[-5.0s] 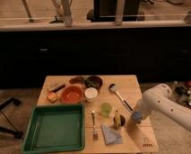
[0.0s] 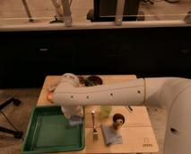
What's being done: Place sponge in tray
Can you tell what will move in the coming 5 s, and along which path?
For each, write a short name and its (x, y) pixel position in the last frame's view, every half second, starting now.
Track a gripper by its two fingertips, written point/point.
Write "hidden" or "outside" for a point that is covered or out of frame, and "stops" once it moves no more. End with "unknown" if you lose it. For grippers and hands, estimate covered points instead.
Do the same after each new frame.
blue sponge: (76, 121) (74, 121) (72, 121) (71, 121) (69, 122) (68, 122) (66, 122) (64, 122) (64, 123) (63, 122) (62, 122)
robot's right gripper: (74, 117)/(73, 117) (70, 118)/(68, 118) (65, 119)/(63, 119) (63, 119)/(62, 119) (63, 119)/(62, 119) (63, 119)/(62, 119) (63, 120)/(61, 120) (65, 120)/(59, 121) (63, 121)/(60, 122) (61, 121)/(60, 121) (61, 121)/(59, 121)

